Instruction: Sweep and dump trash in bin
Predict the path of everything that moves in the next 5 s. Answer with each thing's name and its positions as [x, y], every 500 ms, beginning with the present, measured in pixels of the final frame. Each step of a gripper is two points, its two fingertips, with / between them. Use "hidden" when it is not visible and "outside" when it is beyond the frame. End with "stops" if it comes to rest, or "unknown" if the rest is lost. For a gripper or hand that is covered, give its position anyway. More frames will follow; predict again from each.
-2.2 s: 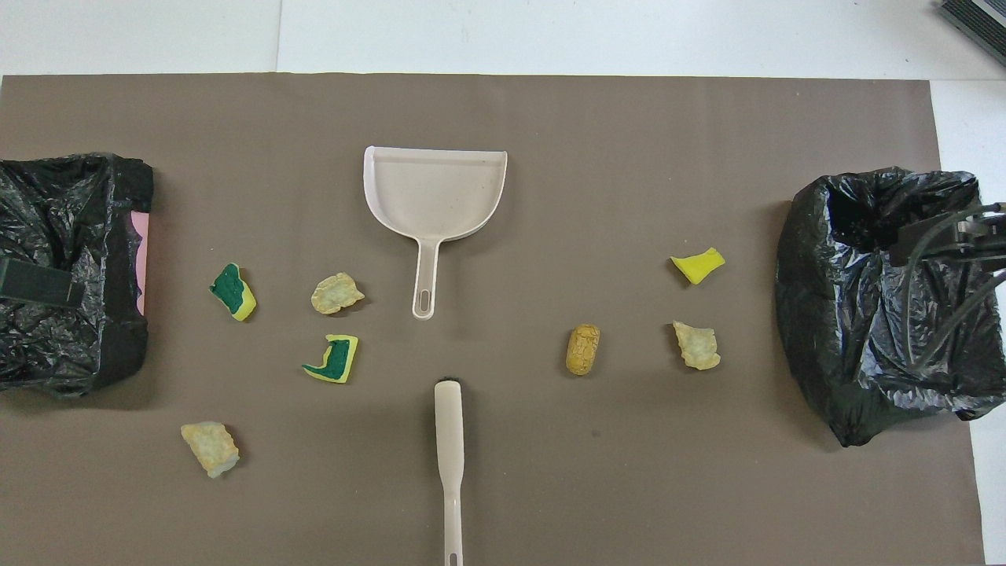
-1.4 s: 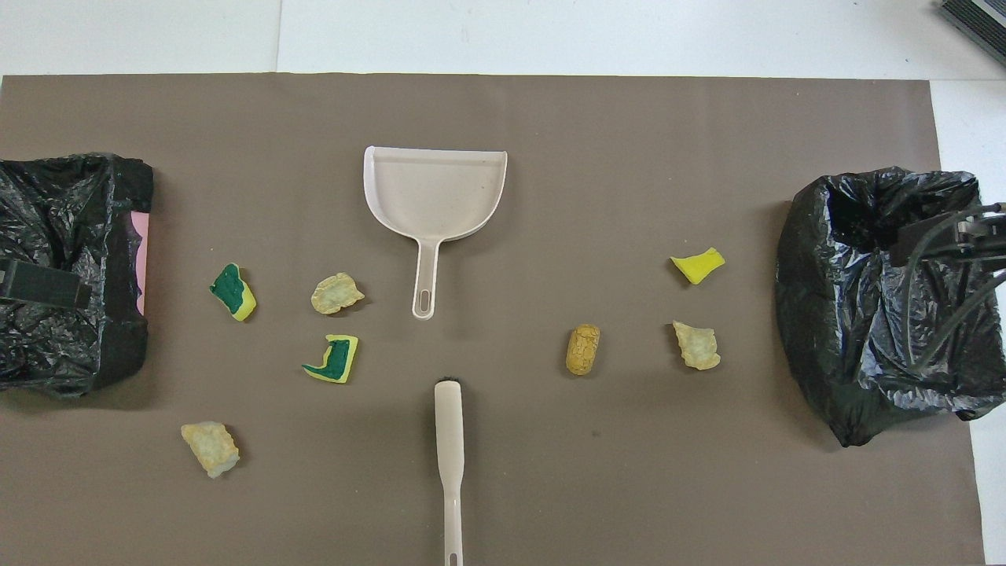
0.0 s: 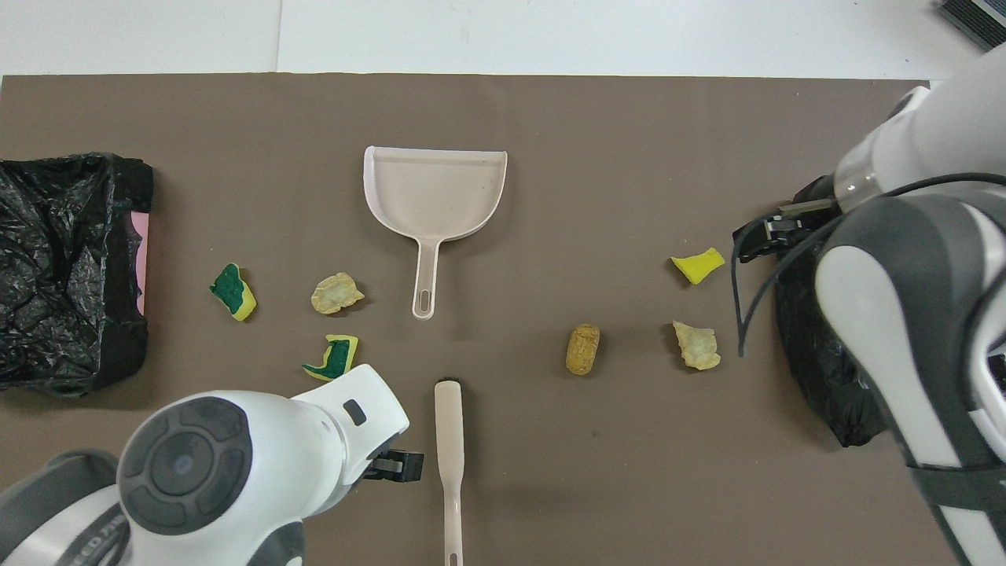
beige dustpan: [434, 217] [434, 217] [434, 217] [434, 217] [433, 216] [431, 214] [434, 216] [450, 217] [473, 222] [492, 243] [494, 282]
beige hand brush: [450, 473] [450, 473] [450, 473] [450, 473] [443, 475] [399, 476] [291, 473] [213, 485] [169, 502] [188, 496] [237, 456]
large pale foam chunk: hidden [211, 448] [211, 448] [211, 448] [211, 448] [211, 448] [211, 448] hidden [211, 448] [219, 444] [255, 417]
robot's left gripper: [400, 459]/[327, 448] [457, 503]/[391, 492] [483, 537]/[422, 527] [470, 536]/[433, 530] [457, 537]/[439, 535] [404, 527]/[386, 527] [310, 534]/[289, 539] [248, 524]/[227, 535] [215, 544]/[195, 557] [238, 518]/[220, 532] [284, 481]/[268, 494]
robot's right gripper: [812, 241]/[738, 252] [658, 250]/[592, 251] [559, 260]/[498, 248] [475, 281]/[418, 264] [462, 284]/[415, 272] [455, 280]/[429, 275] [458, 279]/[428, 277] [456, 275]/[436, 275] [508, 265]/[487, 271] [555, 265]/[541, 281] [577, 290]/[573, 310]

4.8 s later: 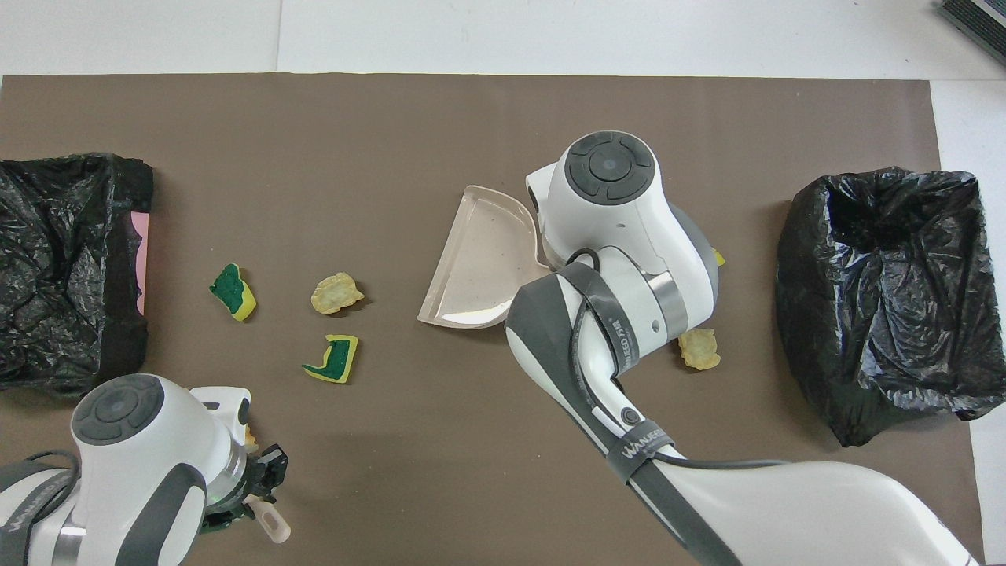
beige dustpan: [497, 264] [491, 305] [484, 318] [480, 323] [479, 324] [479, 325] [479, 325] [479, 325] [478, 326] [470, 329] [465, 330]
beige hand brush: [211, 481] [269, 426] [324, 376] [382, 370] [416, 369] [390, 365] [324, 346] [227, 319] [181, 315] [211, 326] [295, 346]
green and yellow sponge wedge: [233, 292] [233, 292] [233, 292] [233, 292] [233, 292] hidden hidden hidden [233, 292] [254, 290] [337, 299]
notched green and yellow sponge piece: [332, 360] [332, 360] [386, 349] [446, 350] [481, 354] [486, 353] [490, 352] [490, 352] [489, 352] [481, 354] [476, 354]
small pale foam chunk: [336, 292] [336, 292] [336, 292] [396, 271] [432, 266] [437, 273] [442, 283] [443, 286] [440, 283] [432, 285] [426, 286]
large pale foam chunk: [231, 439] [285, 391] [344, 344] [405, 328] [448, 327] [444, 333] [442, 337] [442, 338] [440, 338] [433, 340] [427, 341]
robot's left gripper: [264, 498]/[248, 511] [303, 456]/[288, 469] [353, 414]/[337, 423] [398, 412]/[382, 415] [420, 419]/[403, 417] [422, 426]/[405, 421] [316, 400]/[298, 395] [204, 367]/[185, 366] [184, 361]/[164, 362] [204, 371]/[185, 373] [297, 388]/[280, 388]
robot's right gripper: [570, 271]/[563, 290] [576, 307]/[573, 328] [565, 315]/[563, 335] [555, 321]/[554, 341] [556, 322]/[554, 342] [557, 324]/[555, 344] [562, 323]/[561, 343] [562, 322]/[561, 342] [562, 322]/[560, 342] [554, 325]/[553, 345] [546, 325]/[544, 345]

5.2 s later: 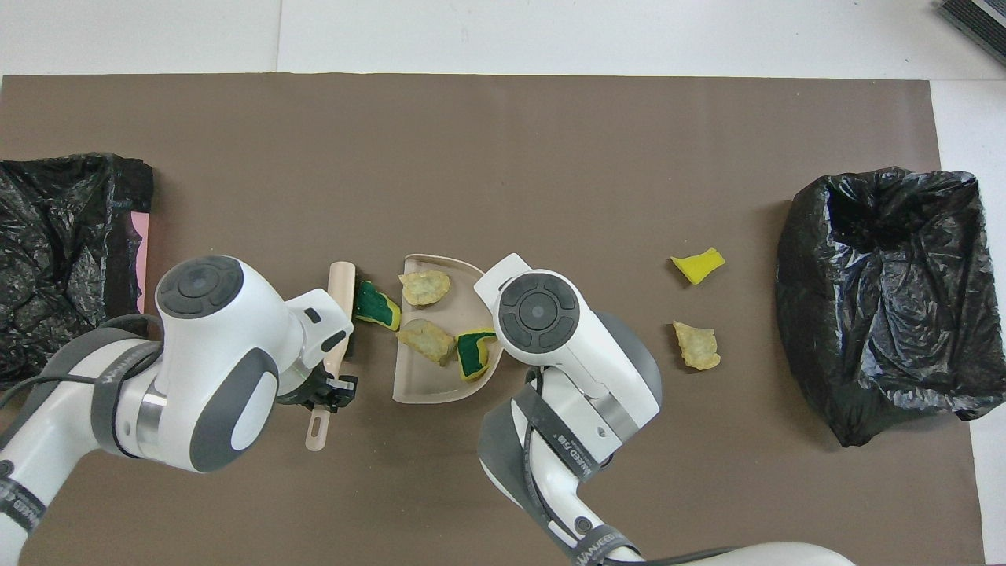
beige dustpan: [464, 330] [464, 330] [498, 313] [516, 310] [496, 320] [484, 321] [484, 321] [485, 320] [491, 314] [515, 291] [561, 272]
beige hand brush: [330, 355] [394, 386] [376, 374] [364, 380] [353, 388] [377, 384] [405, 383] [409, 390] [402, 407] [422, 426] [423, 454]
green and yellow sponge wedge: [376, 305] [433, 344] [417, 333] [414, 324] [407, 323] [411, 316] [439, 308] [446, 310] [443, 315] [466, 298] [513, 279]
notched green and yellow sponge piece: [475, 354] [481, 345] [511, 322] [523, 319] [506, 328] [495, 329] [494, 328] [494, 326] [499, 323] [526, 302] [573, 282]
small pale foam chunk: [424, 286] [449, 293] [475, 269] [486, 266] [467, 276] [457, 278] [464, 280] [468, 280] [471, 275] [499, 250] [545, 230]
large pale foam chunk: [426, 341] [452, 369] [481, 351] [495, 348] [479, 357] [468, 358] [468, 358] [467, 356] [472, 352] [496, 329] [543, 312]
robot's left gripper: [330, 401]/[313, 400] [398, 437]/[381, 434] [383, 426]/[364, 426] [380, 428]/[361, 429] [363, 432]/[346, 434] [388, 432]/[371, 433] [425, 428]/[407, 429] [421, 445]/[402, 447] [410, 455]/[391, 455] [428, 477]/[410, 477] [433, 503]/[415, 504]
robot's right gripper: [546, 325]/[544, 345] [547, 325]/[545, 345] [574, 309]/[572, 329] [596, 296]/[595, 318] [567, 309]/[568, 329] [564, 308]/[564, 328] [564, 308]/[564, 328] [566, 307]/[567, 329] [570, 305]/[570, 325] [600, 287]/[599, 307] [649, 264]/[648, 285]

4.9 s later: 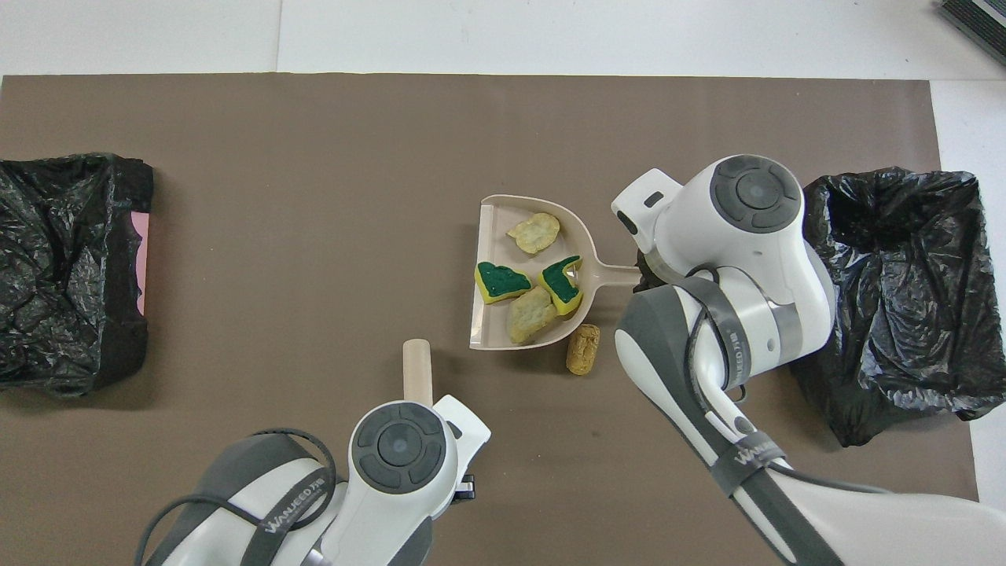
beige dustpan: [550, 275] [632, 253] [756, 248] [864, 257] [961, 298] [979, 309] [982, 327] [994, 321] [1004, 326] [1004, 321] [993, 323]
beige hand brush: [418, 447] [453, 499] [464, 508] stops
green and yellow sponge wedge: [501, 281] [586, 262] [712, 258] [820, 269] [922, 308] [941, 318] [917, 330] [915, 339] [893, 340] stops
notched green and yellow sponge piece: [561, 285] [646, 264] [769, 256] [876, 263] [985, 302] [999, 300] [979, 303] [981, 291] [1001, 297] [977, 293] [921, 300]
small pale foam chunk: [534, 233] [615, 212] [734, 207] [837, 215] [944, 253] [958, 259] [886, 294] stops
large pale foam chunk: [531, 314] [616, 294] [741, 290] [848, 299] [956, 338] [977, 347] [959, 354] [969, 345] [920, 361] [909, 365] [909, 365]
robot's left gripper: [430, 495]/[411, 496] [464, 557]/[446, 558] outside [494, 563]/[435, 562] [427, 416]/[359, 411] [309, 262]/[235, 255] [146, 248]/[56, 226] [105, 260]/[11, 235] [88, 259]/outside [85, 263]/outside [73, 264]/outside
robot's right gripper: [640, 268]/[640, 288] [728, 245]/[729, 266] [858, 236]/[860, 257] [971, 236]/[974, 258] outside outside outside outside outside outside outside

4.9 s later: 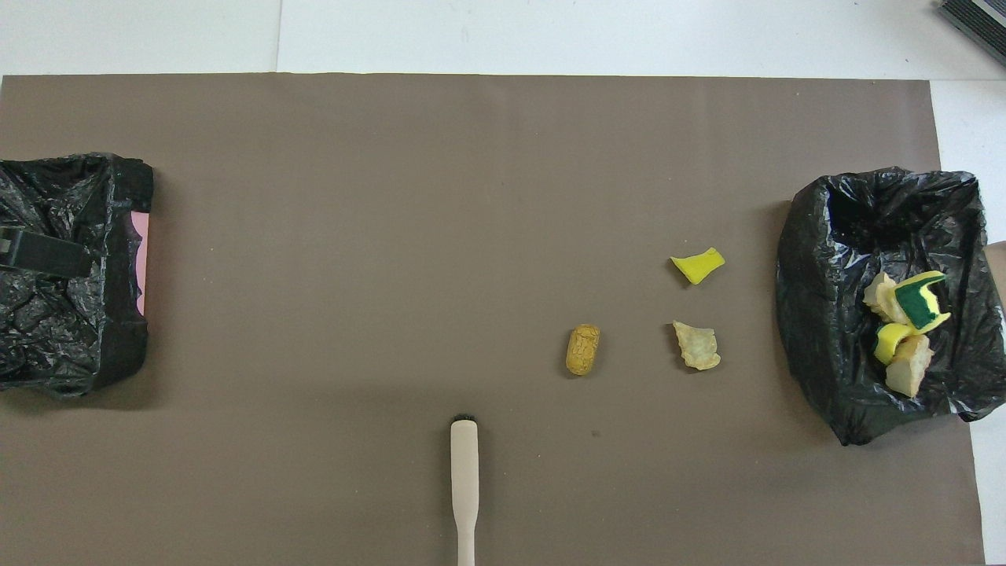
beige dustpan: [1004, 322] [963, 323] [848, 304] [701, 273] [603, 245] [540, 226] [489, 226] [481, 228] stops
notched green and yellow sponge piece: [921, 300] hidden hidden [945, 321] stops
robot's left gripper: [80, 263]/outside [69, 265]/outside [69, 266]/outside [69, 266]/outside [69, 266]/outside [69, 266]/outside [69, 266]/outside [69, 266]/outside [83, 267]/outside [265, 263]/[182, 244] [421, 281]/[352, 270]
robot's right gripper: outside outside outside [803, 304]/[794, 325] [674, 306]/[658, 319] [571, 308]/[551, 312] [489, 300]/[470, 299] [479, 318]/[422, 313] [479, 427]/[416, 424] [500, 530]/[437, 528] [495, 558]/[442, 555]

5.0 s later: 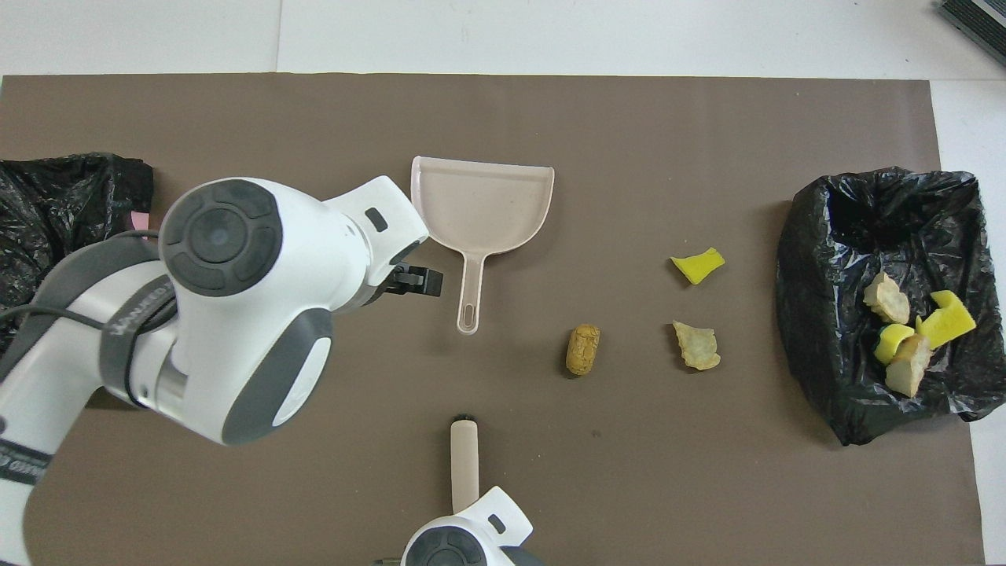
beige dustpan: [481, 228] [481, 228] [481, 228] [481, 228] [481, 228] [483, 224] [470, 229] [442, 260] [437, 303] [455, 324] [463, 331]
beige hand brush: [465, 509] [471, 511] [487, 491] [553, 431] [654, 384] [727, 372] [728, 387] [657, 387] [666, 354] [736, 312] [756, 310]
angular pale foam chunk: [696, 346] [696, 346] [696, 346] [696, 346] hidden [696, 346] [691, 343] [632, 335] [624, 328] stops
robot's left gripper: [423, 281]/[354, 270] [487, 283]/[426, 278] [490, 283]/[432, 279] [491, 287]/[442, 283] [491, 294]/[452, 290] [480, 293]/[461, 290] [439, 295]/[422, 286] [369, 307]/[358, 289] [347, 325]/[344, 305] [372, 348]/[369, 329] [375, 359]/[372, 338]
robot's right gripper: [495, 558]/[443, 555] [481, 557]/[464, 556] [493, 531]/[476, 528] [556, 473]/[538, 470] [657, 413]/[639, 409] [749, 392]/[731, 390] [755, 422]/[737, 419] [660, 424]/[643, 421] [662, 387]/[644, 385] [759, 335]/[741, 338] [783, 330]/[767, 334]

